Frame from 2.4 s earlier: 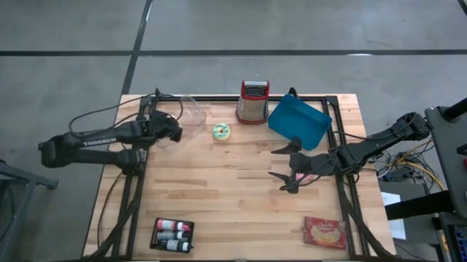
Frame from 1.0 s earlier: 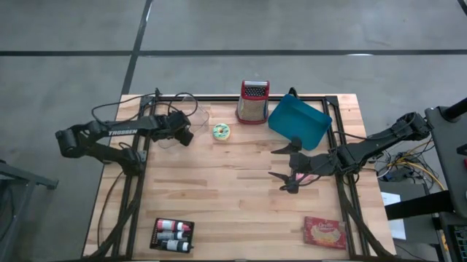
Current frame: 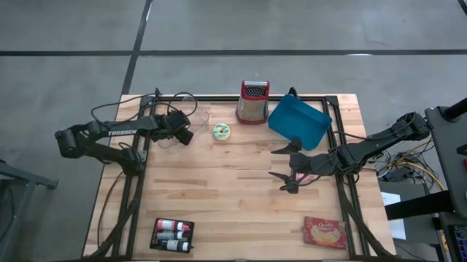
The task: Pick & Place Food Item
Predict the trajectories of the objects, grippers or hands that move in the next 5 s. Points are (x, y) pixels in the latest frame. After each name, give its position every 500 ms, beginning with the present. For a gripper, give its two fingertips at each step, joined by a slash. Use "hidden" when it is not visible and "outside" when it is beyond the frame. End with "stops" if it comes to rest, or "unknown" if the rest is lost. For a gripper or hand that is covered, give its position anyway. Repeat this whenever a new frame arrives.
robot's left gripper: (174, 125)/(182, 130) (173, 121)/(181, 126) (174, 116)/(182, 121) (182, 119)/(188, 125) (194, 119)/(199, 126) (206, 121)/(211, 129) (218, 120)/(224, 128) (221, 121)/(226, 129) (215, 123)/(221, 130) (219, 123)/(225, 130) (226, 123)/(230, 132)

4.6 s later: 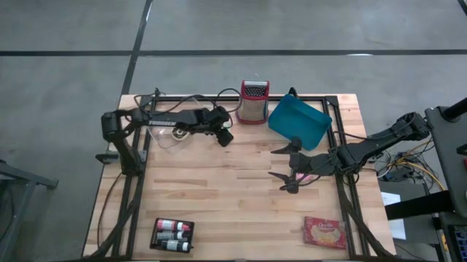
robot's left gripper: (220, 124)/(226, 131) (225, 124)/(228, 133) (222, 125)/(225, 134) (223, 123)/(225, 132) (225, 127)/(227, 135) (225, 127)/(228, 136) (223, 129)/(226, 137) (221, 130)/(224, 139) stops

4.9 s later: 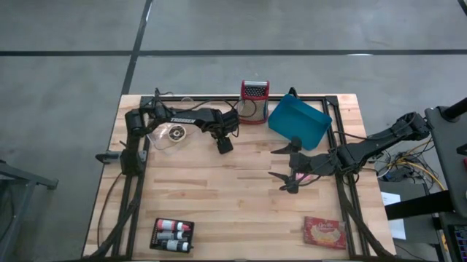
robot's left gripper: (222, 133)/(225, 141) (223, 135)/(225, 141) (223, 135)/(225, 141) (223, 136)/(225, 140) (224, 137)/(226, 140) (229, 135)/(230, 139) (221, 128)/(223, 133) (196, 122)/(199, 126) (182, 123)/(185, 127) (184, 118)/(187, 121) (185, 122)/(188, 125)

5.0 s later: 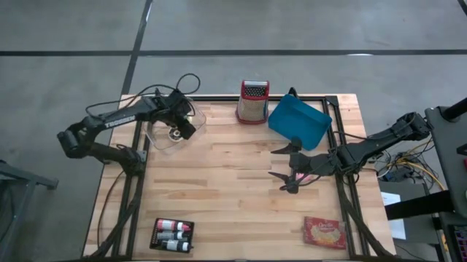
robot's left gripper: (185, 122)/(188, 125) (190, 126)/(192, 129) (190, 127)/(193, 130) (190, 127)/(192, 130) (189, 127)/(194, 132) (188, 127)/(194, 132) (186, 115)/(192, 121) (196, 108)/(201, 116) (205, 116)/(210, 123) (222, 127)/(221, 136) (222, 129)/(220, 138)

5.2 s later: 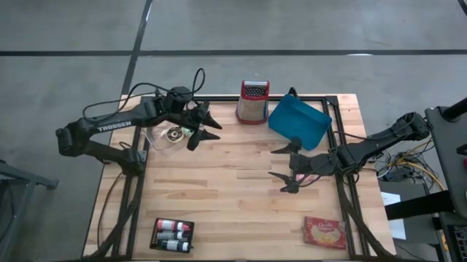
robot's right gripper: (268, 172)/(270, 153) (267, 174)/(269, 156) (266, 169)/(267, 154) (267, 152)/(272, 142) (285, 160)/(299, 158) (301, 167)/(318, 168) (304, 171)/(319, 173) (303, 173)/(317, 176) (300, 173)/(314, 177) stops

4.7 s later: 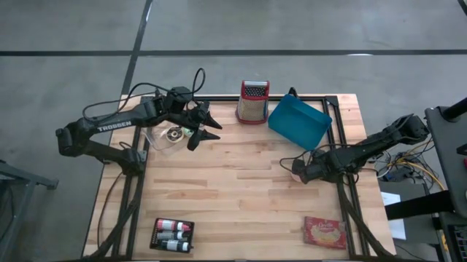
pink frosted donut: (301, 173) (301, 173) (299, 173) (298, 173) (270, 152) (269, 142) (259, 135) (251, 130) (246, 126) stops
robot's left gripper: (222, 129)/(220, 138) (222, 129)/(220, 138) (222, 129)/(220, 138) (222, 129)/(220, 138) (222, 129)/(220, 138) (223, 127)/(221, 137) (226, 122)/(225, 132) (228, 121)/(225, 131) (230, 125)/(228, 136) (233, 120)/(232, 131) (234, 118)/(233, 129)
robot's right gripper: (299, 172)/(312, 175) (301, 172)/(309, 174) (303, 172)/(308, 174) (302, 173)/(305, 174) (276, 156)/(279, 155) (270, 139)/(273, 137) (263, 133)/(266, 132) (253, 129)/(256, 128) (250, 125)/(254, 124) (248, 127)/(251, 125) (247, 127)/(250, 126)

